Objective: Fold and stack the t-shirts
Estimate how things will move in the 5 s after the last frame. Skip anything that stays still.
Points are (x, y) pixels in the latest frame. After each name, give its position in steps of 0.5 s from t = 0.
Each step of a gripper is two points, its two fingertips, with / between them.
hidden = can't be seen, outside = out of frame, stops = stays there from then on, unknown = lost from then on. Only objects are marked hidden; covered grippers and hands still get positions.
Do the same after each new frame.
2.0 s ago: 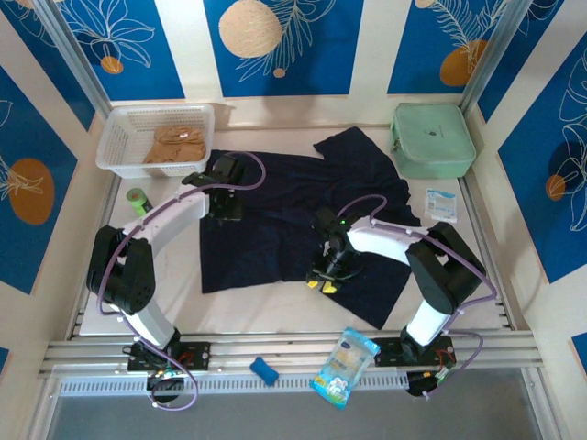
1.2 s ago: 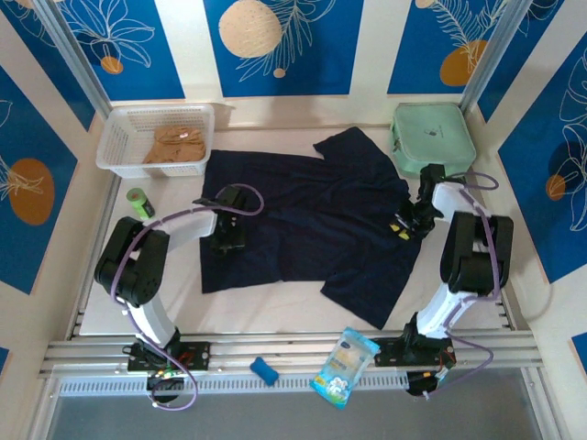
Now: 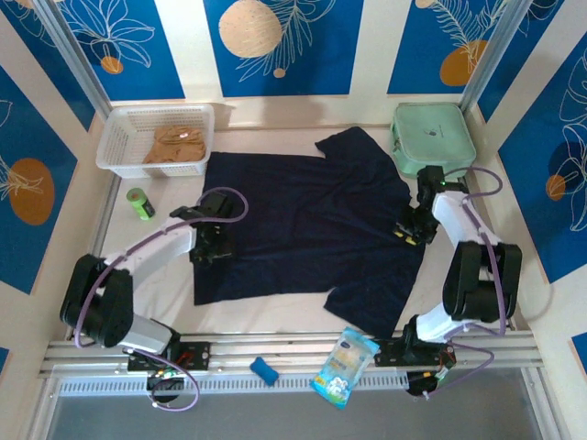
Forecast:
navy t-shirt: (312, 230) (312, 230) (313, 218) (314, 211) (314, 211) (314, 213) (315, 220) (316, 224) (317, 227) stops
robot's left gripper: (204, 255)/(226, 252) (205, 278)/(222, 277) (203, 257)/(221, 257) (206, 239)/(223, 240) (217, 183)/(238, 184) (231, 178)/(248, 179) (234, 205)/(250, 205) (235, 221)/(252, 221) (222, 191)/(243, 191) (201, 195)/(218, 194) (191, 192)/(208, 190)
robot's right gripper: (403, 236)/(410, 240) (386, 267)/(390, 268) (386, 243)/(388, 244) (386, 236)/(389, 236) (379, 172)/(379, 172) (370, 175)/(370, 175) (377, 191)/(377, 191) (382, 200)/(382, 200) (384, 202)/(384, 202) (348, 201)/(348, 201) (267, 201)/(267, 201)

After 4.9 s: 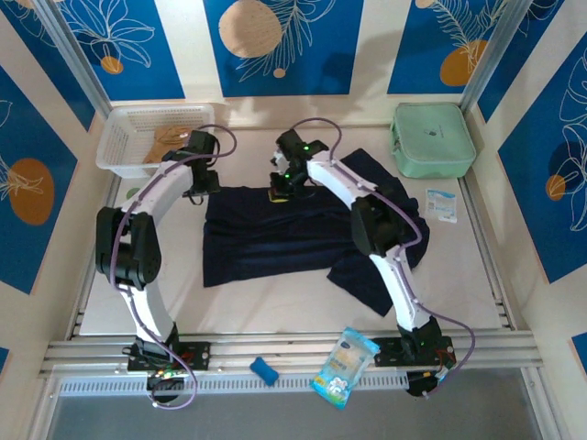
robot's left gripper: (193, 190)/(210, 188) (204, 190)/(217, 189) (219, 180)/(231, 180) (220, 181)/(231, 182) (220, 184)/(230, 186) (222, 180)/(231, 184) (221, 180)/(235, 186) (233, 187)/(234, 187) (221, 170)/(221, 170) (218, 188)/(218, 188) (210, 190)/(210, 190)
robot's right gripper: (276, 199)/(276, 199) (268, 210)/(268, 210) (271, 215)/(271, 215) (271, 215)/(271, 215) (271, 215)/(271, 215) (271, 215)/(271, 215) (271, 215)/(271, 215) (274, 214)/(274, 214) (337, 176)/(345, 179) (362, 175)/(366, 177) (350, 198)/(352, 199)

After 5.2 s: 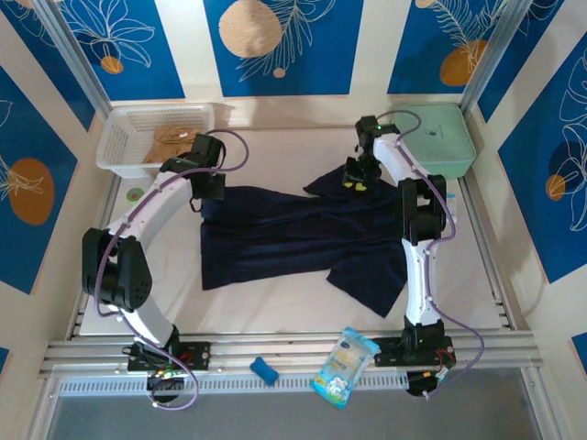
navy t-shirt: (315, 234) (315, 234) (315, 234) (315, 234) (315, 234) (315, 234) (314, 230) (313, 225) (311, 223) (309, 221) (297, 234)
robot's left gripper: (209, 189)/(209, 189) (209, 189)/(209, 189) (209, 189)/(209, 189) (208, 191)/(208, 191) (208, 190)/(209, 190) (209, 191)/(209, 191) (209, 191)/(210, 191) (205, 166)/(206, 166) (162, 119)/(162, 119) (84, 140)/(85, 140) (23, 162)/(24, 162)
robot's right gripper: (350, 186)/(358, 188) (345, 162)/(356, 161) (346, 175)/(354, 173) (347, 174)/(358, 172) (346, 168)/(357, 166) (342, 169)/(354, 166) (346, 168)/(346, 168) (358, 143)/(358, 143) (419, 79)/(420, 79) (526, 109)/(527, 109) (552, 133)/(552, 133)

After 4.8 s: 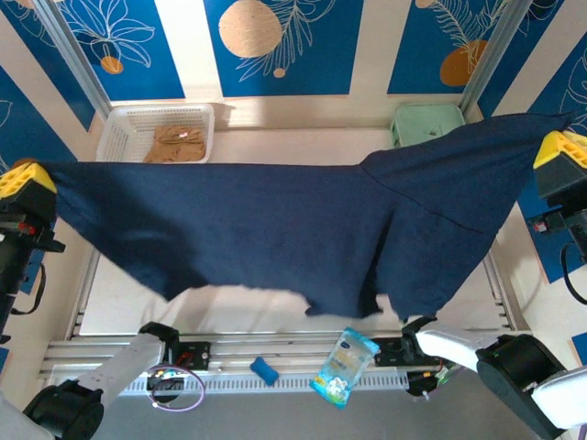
navy t-shirt: (307, 220) (288, 232) (293, 214) (300, 214) (301, 218) (305, 213) (306, 213) (306, 213) (304, 215) (302, 219) (301, 222)
robot's left gripper: (40, 160)/(41, 160) (37, 140)/(38, 140) (132, 87)/(133, 87) (217, 120)/(218, 120) (214, 120)/(214, 120) (225, 118)/(225, 118) (228, 118)/(229, 118) (227, 117)/(227, 117) (224, 120)/(224, 120) (220, 126)/(221, 126) (218, 132)/(218, 132)
robot's right gripper: (554, 131)/(554, 131) (547, 110)/(547, 109) (443, 38)/(443, 38) (377, 99)/(377, 99) (383, 105)/(384, 105) (395, 104)/(395, 104) (398, 104)/(398, 104) (392, 112)/(392, 112) (388, 130)/(388, 130) (391, 147)/(391, 147) (400, 162)/(400, 162)

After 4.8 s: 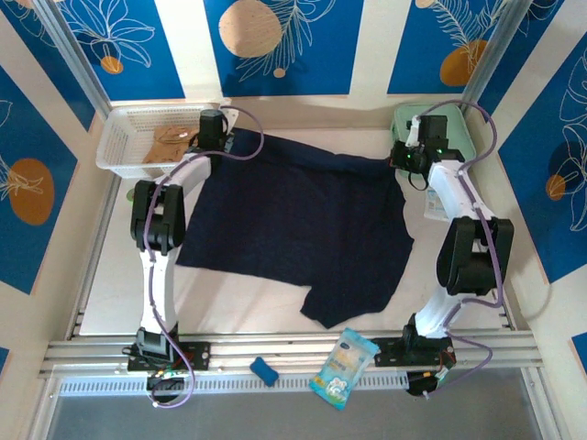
navy t-shirt: (301, 220) (301, 226) (301, 230) stops
robot's left gripper: (218, 128)/(219, 128) (216, 139)/(216, 140) (215, 149)/(216, 149) (208, 159)/(222, 167) (207, 153)/(232, 166) (224, 129)/(255, 145) (220, 178)/(253, 187) (216, 189)/(250, 196) (220, 191)/(253, 197) stops
robot's right gripper: (397, 156)/(397, 156) (399, 170)/(399, 170) (389, 182)/(389, 182) (379, 198)/(380, 198) (377, 218)/(377, 218) (363, 193)/(380, 194) (356, 189)/(367, 189) (357, 183)/(367, 184) (355, 181)/(362, 182) stops

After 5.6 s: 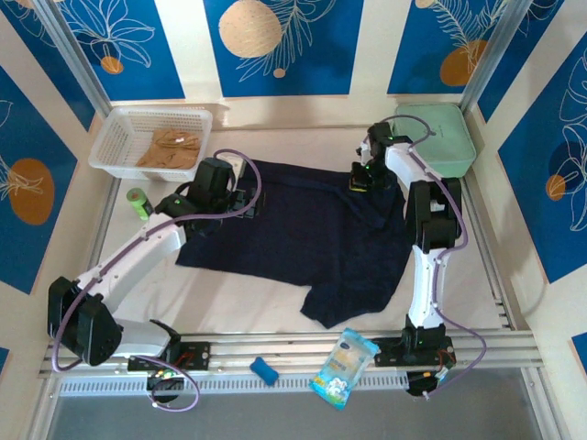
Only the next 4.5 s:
robot's left gripper: (224, 189)/(257, 196) (222, 197)/(255, 205) (223, 204)/(255, 211) (229, 200)/(261, 209) (264, 158)/(287, 165) (250, 169)/(269, 174) (250, 167)/(270, 173) (250, 156)/(272, 162) (246, 161)/(267, 167) (245, 158)/(270, 166)
robot's right gripper: (354, 189)/(354, 189) (340, 201)/(340, 201) (334, 212)/(334, 212) (329, 207)/(345, 209) (394, 177)/(407, 184) (392, 175)/(404, 182) (388, 173)/(394, 179) (393, 181)/(393, 181) (402, 183)/(402, 183) (409, 179)/(416, 187)

